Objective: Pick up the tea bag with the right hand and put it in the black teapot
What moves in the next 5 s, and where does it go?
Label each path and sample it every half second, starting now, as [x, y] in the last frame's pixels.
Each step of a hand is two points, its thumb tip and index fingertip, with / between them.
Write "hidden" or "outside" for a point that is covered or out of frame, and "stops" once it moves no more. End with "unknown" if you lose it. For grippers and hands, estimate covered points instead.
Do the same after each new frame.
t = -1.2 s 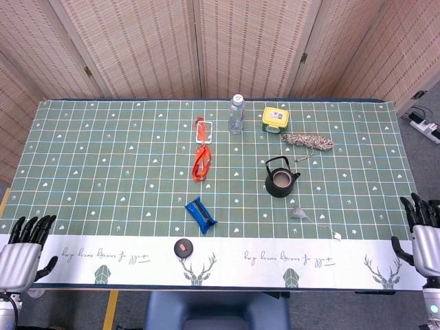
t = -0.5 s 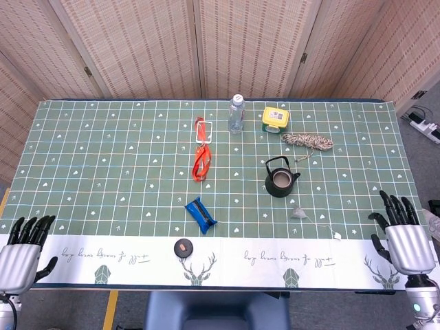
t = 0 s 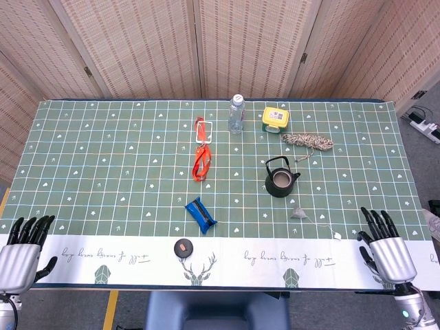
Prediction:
right robot hand: [361, 247]/[359, 239] [356, 253]/[353, 245] [351, 246]/[349, 239] [345, 242]/[343, 235] [341, 241]/[339, 234] [339, 240]/[336, 232] [337, 239]/[335, 232] [337, 239]/[335, 234] [336, 238]/[336, 234] [337, 231]/[337, 227] [325, 206]/[326, 202]

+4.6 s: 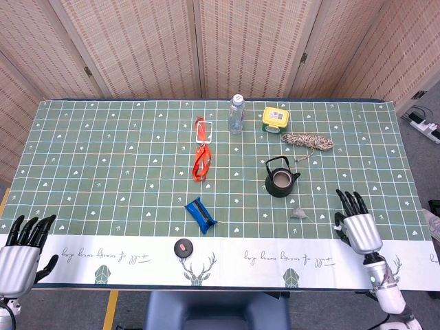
grey tea bag with string and tag: [298, 213] [298, 213] [290, 190] [288, 179] [284, 177] [281, 178] stops
left robot hand: [57, 256]/[55, 215] [55, 254]/[52, 214] [52, 254]/[48, 213] stops
right robot hand: [337, 229]/[337, 225] [322, 200]/[323, 196] [313, 176]/[314, 171] [303, 162]/[304, 158] [295, 159]/[295, 154] [292, 167]/[293, 162] [291, 184]/[292, 180] [289, 200]/[289, 196] [287, 208]/[287, 204] [286, 209]/[284, 204] [289, 214]/[277, 199]

